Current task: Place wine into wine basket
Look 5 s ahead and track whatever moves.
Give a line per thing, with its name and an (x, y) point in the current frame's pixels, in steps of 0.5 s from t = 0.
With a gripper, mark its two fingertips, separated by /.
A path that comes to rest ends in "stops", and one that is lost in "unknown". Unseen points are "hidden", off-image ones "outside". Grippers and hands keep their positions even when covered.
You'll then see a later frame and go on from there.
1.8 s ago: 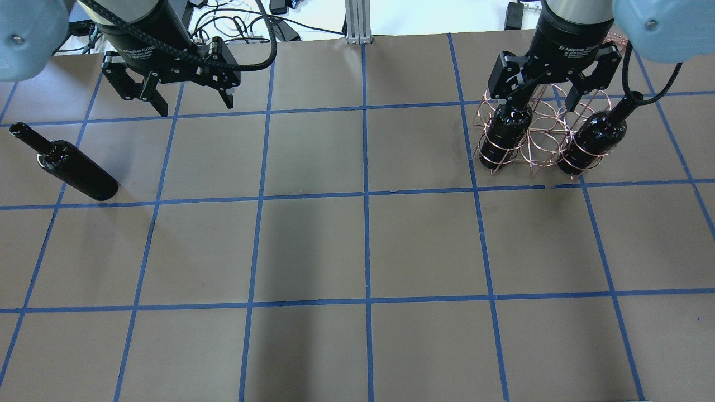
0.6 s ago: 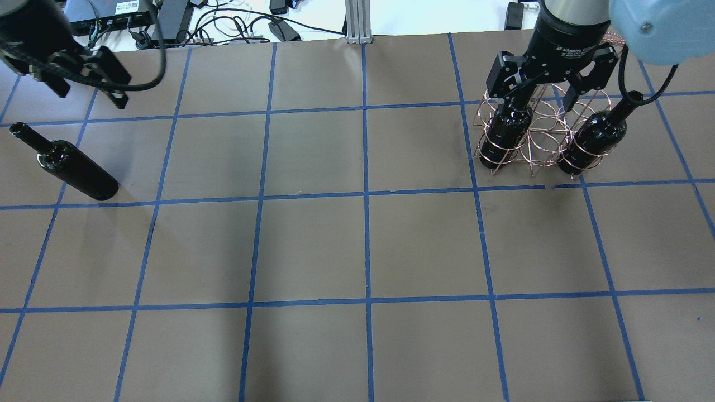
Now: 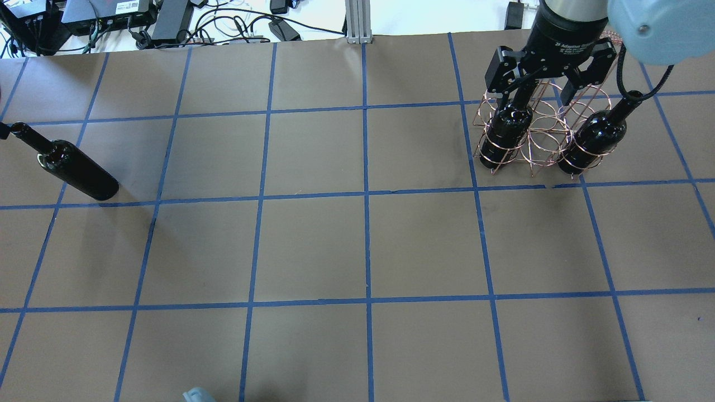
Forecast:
dark wine bottle: (74, 168) (74, 168) (74, 168) (74, 168) (74, 168) (74, 168) (75, 168) (71, 164) (84, 156) (164, 178) (228, 205)
robot's left gripper: outside/(8, 132) outside/(16, 138) (2, 123)/(38, 131) (17, 126)/(50, 133) (21, 129)/(51, 136) (27, 134)/(50, 138) (32, 136)/(46, 138) (23, 131)/(37, 132) (49, 115)/(67, 115) (137, 135)/(157, 132) (222, 180)/(241, 173)
robot's right gripper: (502, 105)/(562, 101) (502, 105)/(562, 101) (502, 105)/(562, 100) (492, 102)/(552, 99) (486, 104)/(545, 100) stops

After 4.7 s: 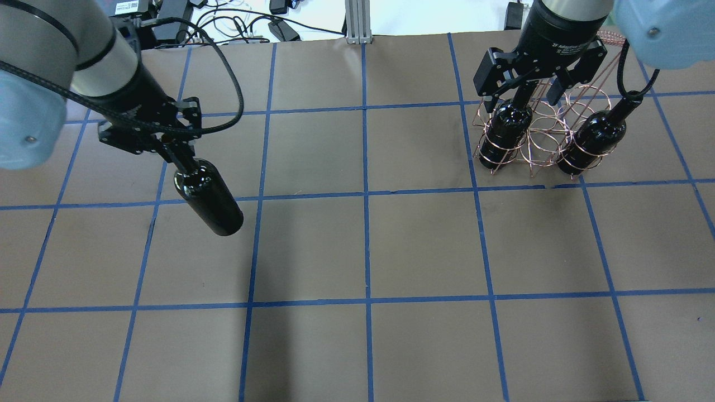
dark wine bottle: (206, 193) (243, 213) (281, 233) (287, 248) (289, 254) (290, 257) (290, 266) stops
robot's left gripper: (173, 156)/(192, 151) (247, 197)/(265, 189) (269, 211)/(285, 201) (266, 224)/(281, 213) (270, 231)/(285, 219) (271, 233)/(286, 221) (269, 238)/(286, 225) (266, 239)/(289, 223) (257, 218)/(286, 197) (168, 153)/(213, 138) (22, 126)/(76, 124)

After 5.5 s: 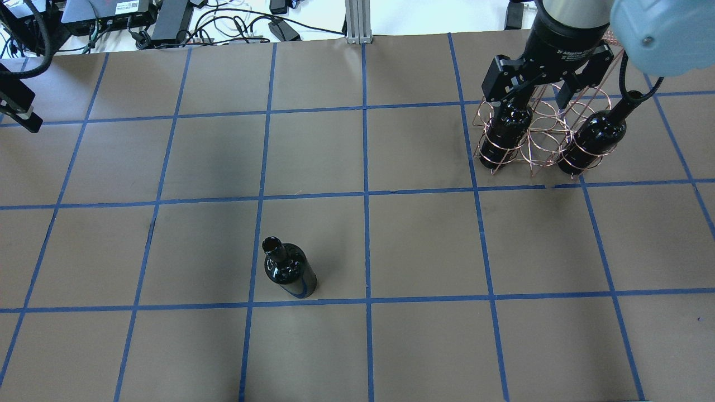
robot's left gripper: outside/(36, 127) outside/(34, 127) outside/(34, 128) outside/(24, 134) stops
robot's right gripper: (499, 113)/(558, 104) (467, 124)/(525, 115) (379, 147)/(438, 138) (307, 166)/(368, 162) (252, 192)/(310, 194) (240, 213)/(294, 216) (252, 230)/(304, 234) (255, 235)/(306, 241) (257, 236)/(302, 242) (260, 240)/(294, 245) (262, 244)/(287, 247)

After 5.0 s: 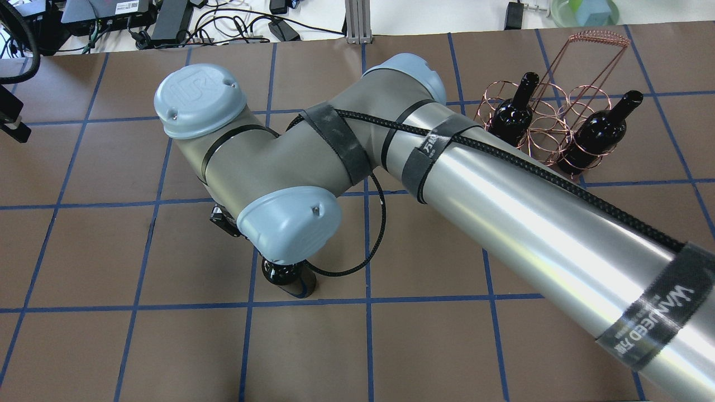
dark wine bottle: (287, 269) (287, 269) (288, 269) (280, 269) (313, 242) (367, 203) (432, 161) (530, 123) (587, 109) (582, 94) (575, 95)
robot's left gripper: outside/(25, 137) outside/(25, 137) outside/(25, 137) outside/(25, 138) outside/(26, 139) outside/(28, 138) outside/(52, 130) (102, 122)/(167, 116) (175, 113)/(239, 114) (156, 103)/(220, 107) (133, 102)/(196, 100)
robot's right gripper: (262, 243)/(288, 247) (259, 247)/(285, 251) (254, 247)/(293, 253) (262, 256)/(282, 260) (262, 251)/(280, 254) (305, 206)/(324, 208) (424, 138)/(444, 137) (546, 94)/(566, 90) (612, 75)/(632, 69) (605, 61)/(624, 56) (596, 64)/(614, 58)

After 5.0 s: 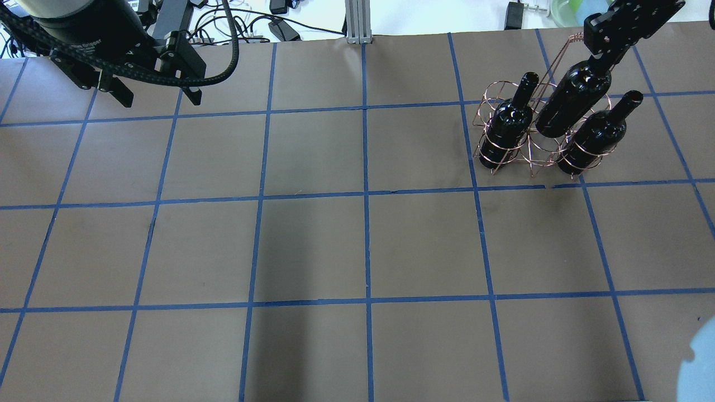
dark wine bottle: (575, 95) (573, 102) (569, 108) (564, 113) (560, 117) (555, 121) (553, 123) stops
robot's left gripper: (133, 102)/(196, 100) (126, 108)/(190, 107) (126, 110)/(190, 109) (127, 114)/(191, 113) (127, 115)/(191, 114) (127, 115)/(191, 114) (127, 115)/(191, 114) (127, 116)/(191, 115) stops
robot's right gripper: (596, 64)/(614, 58) (591, 72)/(608, 66) (588, 76)/(605, 70) (582, 80)/(598, 74) (577, 84)/(592, 79) (572, 89)/(587, 84) (568, 96)/(583, 91) (564, 99)/(583, 93) (553, 91)/(596, 75) (553, 63)/(612, 51) (484, 80)/(547, 75)

